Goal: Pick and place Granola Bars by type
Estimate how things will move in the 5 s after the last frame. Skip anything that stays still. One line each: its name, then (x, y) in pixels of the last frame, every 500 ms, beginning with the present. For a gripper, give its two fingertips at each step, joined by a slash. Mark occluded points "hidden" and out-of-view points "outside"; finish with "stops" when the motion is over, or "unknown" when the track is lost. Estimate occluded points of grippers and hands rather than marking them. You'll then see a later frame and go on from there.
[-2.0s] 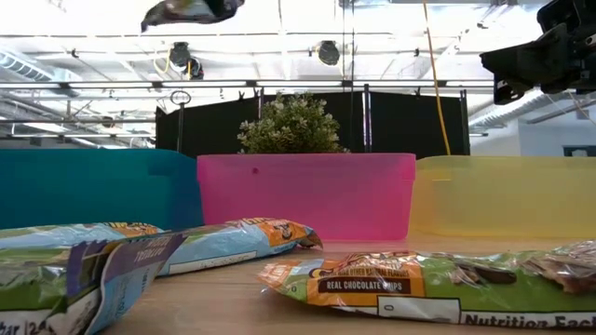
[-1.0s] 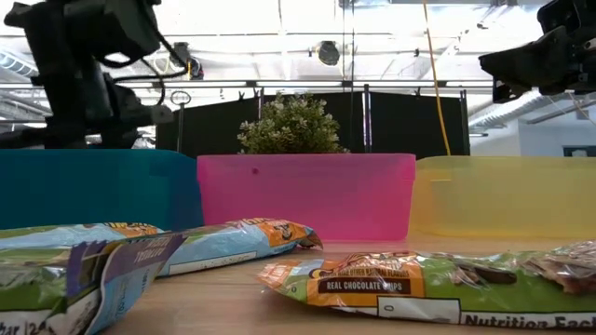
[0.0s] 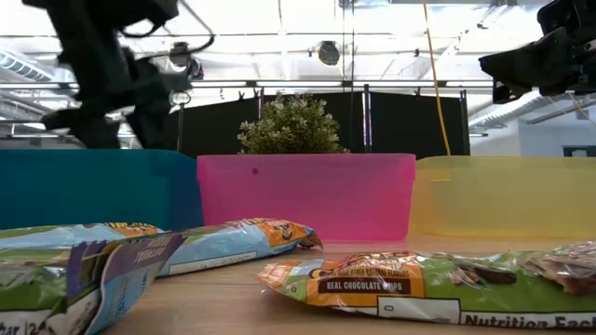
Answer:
green and purple granola bar: (70, 287) (70, 287) (70, 287) (74, 283) (63, 285) (61, 284) (110, 108) (132, 22) (119, 52) hidden hidden
robot's left gripper: (132, 177)/(162, 169) (222, 23)/outside (108, 79)/outside outside outside outside outside (156, 19)/(164, 12) (105, 126)/(119, 127) (94, 207)/(108, 209) (127, 197)/(139, 198)

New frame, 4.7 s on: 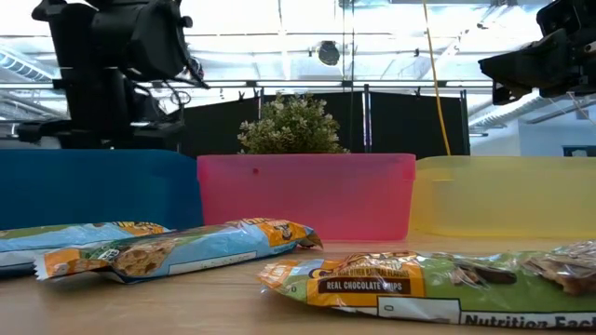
robot's left gripper: (111, 200)/(123, 202) (131, 193)/(145, 195) (101, 188)/(129, 194) (151, 87)/(173, 77) outside (133, 69)/(111, 5) (141, 125)/(137, 60) (49, 96)/outside outside outside outside
robot's right gripper: (485, 68)/(485, 68) (485, 68)/(485, 68) (485, 68)/(485, 68) (485, 68)/(485, 68) (486, 72)/(486, 72) (484, 65)/(484, 65) (485, 66)/(485, 66) (484, 55)/(484, 55) (485, 47)/(485, 47) stops

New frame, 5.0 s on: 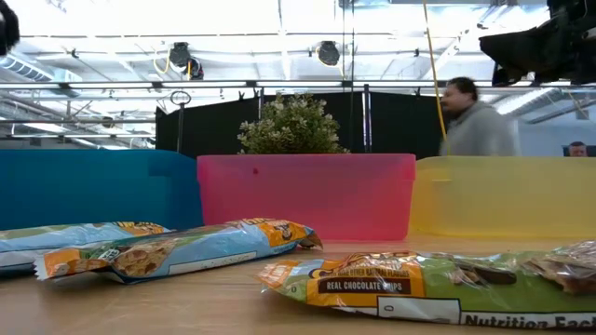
blue and orange granola bar: (184, 250) (184, 250) (184, 250) (184, 250) (184, 250) (184, 250) (184, 250) (184, 250) (184, 250) (183, 247) (175, 232)
robot's left gripper: outside outside (78, 1)/(77, 1) (68, 29)/(68, 29) (95, 49)/(94, 48) (135, 84)/(134, 84) (149, 98)/(147, 97) (149, 99)/(147, 99) (144, 100)/(141, 100) stops
robot's right gripper: (484, 44)/(484, 44) (487, 20)/(487, 20) outside outside outside outside outside outside/(178, 8) (190, 63)/(173, 98) (227, 224)/(201, 213) (250, 286)/(223, 266)

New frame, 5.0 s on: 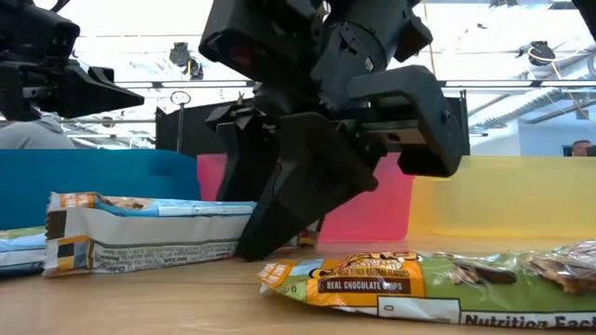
blue and orange granola bar: (175, 232) (183, 234) (265, 3) (283, 74) (300, 144) hidden hidden hidden hidden hidden hidden
pink plastic bin: (305, 196) (307, 195) (307, 195) (307, 195) (307, 195) (307, 195) (280, 195) (276, 196) stops
robot's left gripper: (144, 99)/(141, 100) (144, 99)/(141, 100) (143, 100)/(141, 100) (143, 100)/(141, 101) (143, 101)/(141, 101) (143, 103)/(140, 103) (143, 102)/(141, 102) (143, 103)/(141, 103) (144, 102)/(141, 102) (148, 78)/(146, 77) (148, 71)/(146, 69)
robot's right gripper: (250, 286)/(223, 266) (246, 273)/(236, 267) (245, 4)/(246, 6) (300, 105)/(305, 107) (292, 154)/(297, 155) (297, 183)/(302, 184) (285, 199)/(290, 202) (272, 184)/(293, 192) (313, 102)/(320, 107) (339, 66)/(339, 66) (415, 58)/(415, 58)

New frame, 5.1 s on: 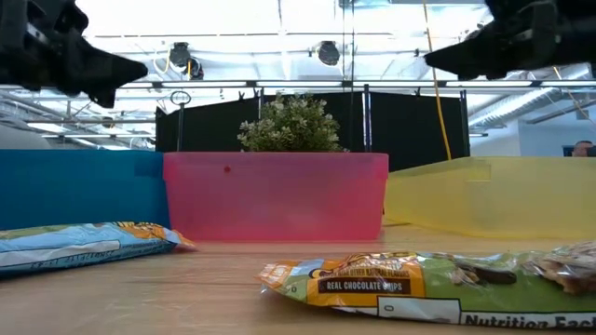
green and orange granola bar: hidden hidden hidden hidden hidden hidden hidden hidden (85, 92) (212, 71) (275, 118)
robot's left gripper: (146, 68)/(144, 66) (128, 105)/(126, 102) outside outside outside outside outside outside outside (237, 84)/(244, 81) (260, 126)/(257, 126)
robot's right gripper: (424, 54)/(424, 54) (438, 54)/(438, 54) (438, 50)/(438, 50) (445, 40)/(445, 40) (448, 37)/(448, 37) (448, 37)/(448, 37) (448, 38)/(448, 38) (448, 37)/(448, 37) (449, 49)/(449, 49) (450, 61)/(450, 61) (451, 68)/(451, 68)

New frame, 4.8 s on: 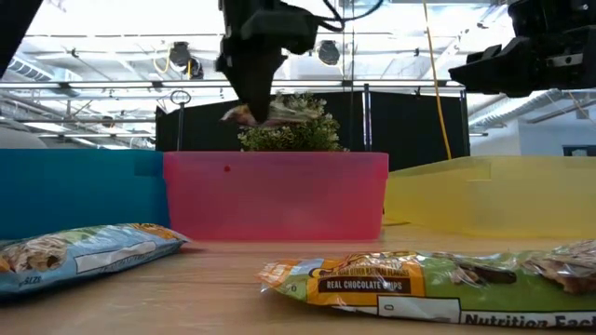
green and orange granola bar: (270, 114) (279, 122) hidden hidden hidden hidden hidden hidden hidden hidden hidden
robot's left gripper: (255, 121)/(258, 121) (267, 126)/(258, 127) (279, 141)/(268, 143) (251, 182)/(239, 182) (248, 191)/(236, 192) (265, 184)/(240, 188) (288, 115)/(259, 126) (293, 23)/(291, 13) (231, 36)/(235, 31) (93, 122)/(125, 54) (97, 184)/(159, 156)
robot's right gripper: (451, 68)/(451, 68) (451, 69)/(451, 69) (451, 78)/(451, 78) (449, 85)/(449, 85) (448, 84)/(448, 84) (448, 83)/(448, 83) (448, 81)/(448, 81) (446, 66)/(446, 66) (445, 58)/(445, 58) (454, 46)/(454, 46) (453, 47)/(453, 47)

